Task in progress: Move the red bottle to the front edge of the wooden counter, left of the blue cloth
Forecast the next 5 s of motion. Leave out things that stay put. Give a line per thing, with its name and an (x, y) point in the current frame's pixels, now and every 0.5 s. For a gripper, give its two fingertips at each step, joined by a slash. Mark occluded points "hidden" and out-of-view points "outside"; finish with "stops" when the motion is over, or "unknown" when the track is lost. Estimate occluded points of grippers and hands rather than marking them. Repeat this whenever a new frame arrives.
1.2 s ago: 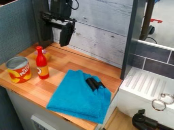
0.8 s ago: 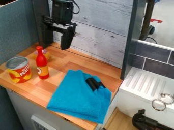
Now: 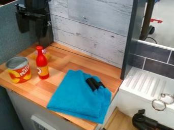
red bottle with orange label: (42, 64) (42, 64) (42, 64) (42, 64) (40, 60) (39, 56) (38, 73) (40, 79) (38, 85) stops
black robot gripper: (24, 32)/(41, 37) (29, 42)/(45, 47) (32, 48)/(46, 53) (32, 53)/(43, 56) (31, 50)/(38, 52) (28, 45)/(36, 46) (28, 61)/(36, 62) (30, 67)/(38, 69) (27, 73)/(35, 75) (26, 75)/(35, 77) (27, 65)/(43, 69)

